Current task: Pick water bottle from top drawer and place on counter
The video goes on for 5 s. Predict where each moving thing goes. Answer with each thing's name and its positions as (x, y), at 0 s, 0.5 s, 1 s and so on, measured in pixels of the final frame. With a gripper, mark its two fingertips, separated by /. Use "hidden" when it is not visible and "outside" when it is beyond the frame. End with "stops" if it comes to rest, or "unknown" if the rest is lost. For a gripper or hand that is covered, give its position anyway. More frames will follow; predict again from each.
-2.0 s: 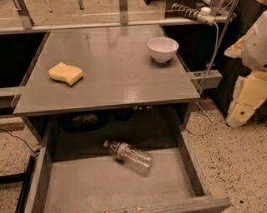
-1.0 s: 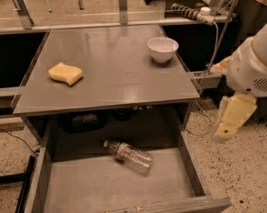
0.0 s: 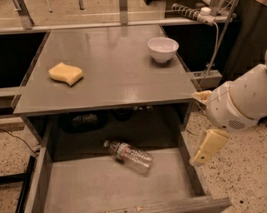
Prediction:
robot gripper with yellow fingers: (192, 96)/(193, 163) (179, 104)/(179, 168) (167, 111)/(166, 170) (159, 117)/(156, 174) (152, 124)/(146, 180) (154, 128)/(144, 182) (156, 132)/(142, 183) (154, 133)/(139, 184) (151, 134)/(136, 184) (150, 138)/(134, 184) (147, 141)/(132, 182)

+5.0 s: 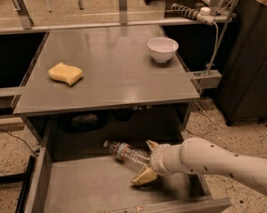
clear plastic water bottle: (129, 154) (129, 154) (129, 154) (130, 150) (131, 142) (134, 128) (137, 105) (138, 93) (139, 80) (139, 69) (139, 60)
robot gripper with yellow fingers: (147, 141)/(132, 182) (145, 145)/(133, 176) (142, 149)/(135, 169) (143, 145)/(137, 166) (144, 137)/(141, 159) (149, 121)/(146, 144) (155, 97)/(151, 122) (156, 84)/(153, 110) (158, 71)/(155, 98) (157, 62)/(153, 85) (156, 55)/(150, 76)

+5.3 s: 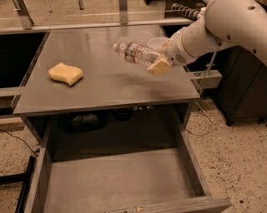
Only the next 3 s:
clear plastic water bottle: (139, 54) (133, 56) (127, 58) (124, 62) (124, 64) stops
robot gripper with yellow fingers: (155, 51)/(148, 70) (149, 53)/(141, 71) (143, 55)/(134, 72) (141, 58)/(132, 75) (140, 61)/(131, 77) stops

